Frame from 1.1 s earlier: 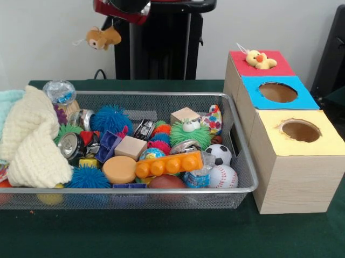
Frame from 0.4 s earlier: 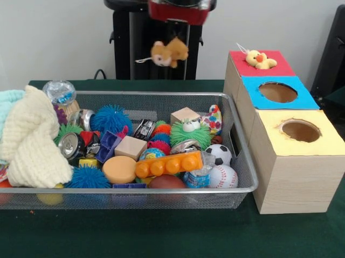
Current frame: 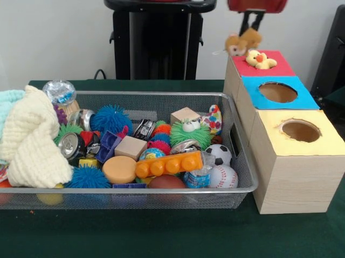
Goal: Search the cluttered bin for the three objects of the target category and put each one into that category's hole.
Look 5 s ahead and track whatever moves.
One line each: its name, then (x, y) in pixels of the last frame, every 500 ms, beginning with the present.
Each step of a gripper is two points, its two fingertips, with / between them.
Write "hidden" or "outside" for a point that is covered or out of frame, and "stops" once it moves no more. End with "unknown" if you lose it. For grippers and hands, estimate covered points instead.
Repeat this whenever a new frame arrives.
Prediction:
brown plush monkey: (243, 42) (272, 37) (255, 56) (249, 59) (250, 60) (251, 62) (253, 63) (252, 63) (252, 63) (249, 61) (248, 60)
gripper: (244, 38)/(244, 38) (278, 32)/(278, 32) (257, 52)/(257, 52) (252, 64)/(252, 64) (254, 64)/(254, 64) (256, 79)/(256, 79) (260, 79)/(260, 79) (260, 79)/(256, 78) (259, 79)/(255, 78) (258, 76)/(254, 75) (258, 72)/(254, 71)

